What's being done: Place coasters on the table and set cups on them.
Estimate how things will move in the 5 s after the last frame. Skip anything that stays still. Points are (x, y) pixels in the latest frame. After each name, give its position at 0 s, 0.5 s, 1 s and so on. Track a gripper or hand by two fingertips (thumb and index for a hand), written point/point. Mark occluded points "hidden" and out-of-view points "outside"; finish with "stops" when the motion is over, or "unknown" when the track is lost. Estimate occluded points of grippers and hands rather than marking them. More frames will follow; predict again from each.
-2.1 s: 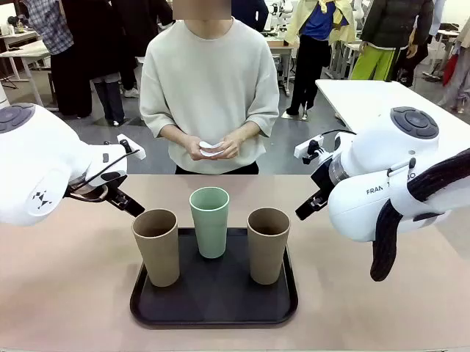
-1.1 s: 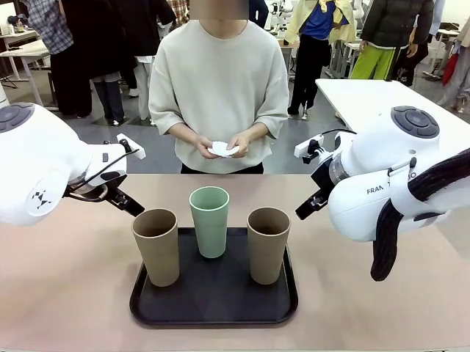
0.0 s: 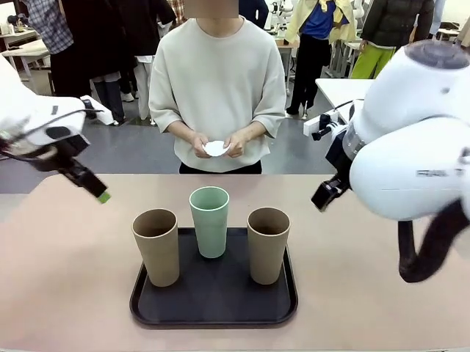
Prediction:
white paper coaster: (215, 148) (214, 147) (215, 145) (214, 142) (216, 143) (218, 151) (271, 169) (336, 193) (358, 206) stops
stack of white paper coasters: (215, 149) (214, 147) (215, 146) (214, 142) (215, 144) (216, 151) (217, 152) (216, 151) (213, 150) (208, 148) (197, 144)
hand on the left: (207, 143)/(211, 154) (208, 141)/(209, 153) (206, 140)/(211, 151) (204, 140)/(210, 147) (204, 141)/(209, 149) (206, 147)/(210, 155) (209, 150)/(213, 157) (210, 150)/(212, 157) (207, 150)/(209, 156) (203, 148)/(204, 154) (193, 144)/(195, 150)
hand on the right: (224, 146)/(225, 153) (223, 144)/(222, 152) (222, 144)/(222, 152) (222, 140)/(220, 147) (224, 142)/(224, 149) (228, 151)/(230, 157) (278, 168)/(284, 170) (341, 189)/(350, 186) (324, 188)/(332, 186) (251, 158)/(255, 163) (206, 143)/(205, 150)
robot's left gripper: (107, 201)/(82, 183) (68, 222)/(45, 200) (78, 211)/(60, 202) (29, 161)/(37, 187) outside outside stops
robot's right gripper: (349, 188)/(320, 207) (400, 212)/(363, 240) (385, 205)/(349, 218) (434, 195)/(415, 168) outside outside stops

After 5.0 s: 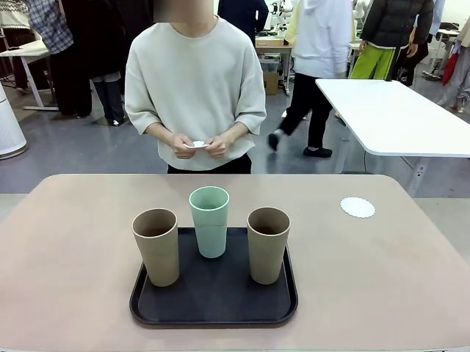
stack of white paper coasters: (197, 144) (203, 144) (209, 143) (213, 142) (214, 141) (215, 140) (215, 139) (215, 139) (218, 140) stops
hand on the left: (193, 144)/(195, 150) (199, 144)/(202, 149) (206, 143)/(208, 149) (209, 141)/(212, 147) (209, 140)/(213, 146) (209, 138)/(214, 144) (206, 136)/(214, 144) (206, 136)/(214, 144) (209, 136)/(213, 144) (212, 140)/(215, 149) (212, 141)/(214, 150)
hand on the right: (206, 143)/(205, 150) (211, 143)/(210, 149) (217, 142)/(216, 148) (221, 141)/(219, 147) (223, 140)/(220, 146) (224, 139)/(220, 145) stops
robot's right gripper: outside outside (431, 192)/(415, 189) (364, 175)/(346, 185) (345, 183)/(327, 196) (343, 190)/(331, 204) (340, 202)/(347, 227) (322, 198)/(326, 220) (318, 212)/(324, 234) (317, 213)/(324, 236) (308, 218)/(318, 242)

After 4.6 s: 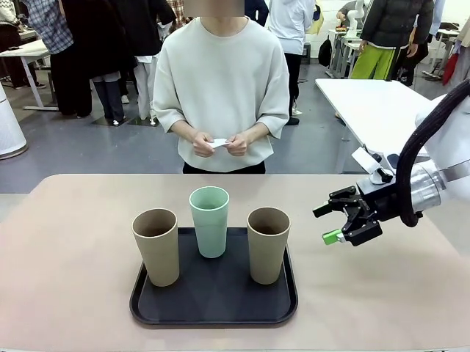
robot's right gripper: (316, 215)/(324, 238) (305, 218)/(314, 242) (289, 225)/(301, 250) (282, 229)/(296, 254) (278, 234)/(293, 259) (275, 233)/(289, 258) (269, 236)/(284, 261) (264, 236)/(277, 261) (256, 239)/(270, 264) (255, 240)/(269, 265) (249, 247)/(262, 269)

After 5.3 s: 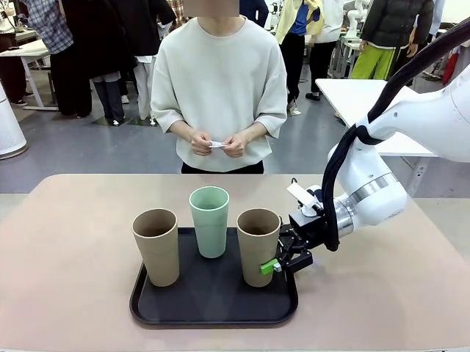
brown cup: (258, 246) (261, 241) (286, 193) (298, 164) (300, 161) (375, 115) (404, 130) (404, 130) (399, 138) (390, 150) (381, 162)
robot's right gripper: (250, 257)/(253, 263) (250, 244)/(262, 266) (275, 195)/(286, 217) (286, 171)/(294, 190) (289, 165)/(298, 184) (361, 123)/(369, 135) (387, 136)/(400, 149) (387, 137)/(401, 150) (383, 145)/(396, 157) (376, 160)/(388, 170) (368, 167)/(382, 176)

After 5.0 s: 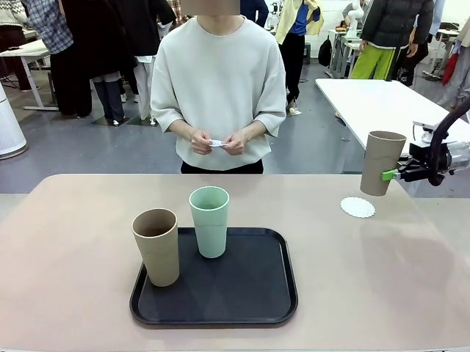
brown cup: (381, 162) (375, 168) (374, 171) (375, 172) (368, 187) stops
robot's right gripper: (368, 167)/(382, 176) (362, 173)/(376, 183) (361, 175)/(375, 186) (362, 177)/(376, 188) (356, 190)/(370, 203) (355, 189)/(370, 203) (357, 186)/(372, 200) stops

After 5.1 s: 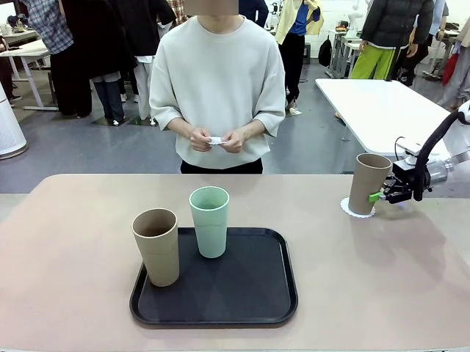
robot's right gripper: (355, 186)/(369, 198) (355, 185)/(371, 198) (355, 185)/(371, 198) (357, 191)/(373, 203) (365, 200)/(381, 210) (390, 192)/(406, 203) (410, 175)/(422, 189) (412, 150)/(417, 164) (409, 152)/(412, 168) stops

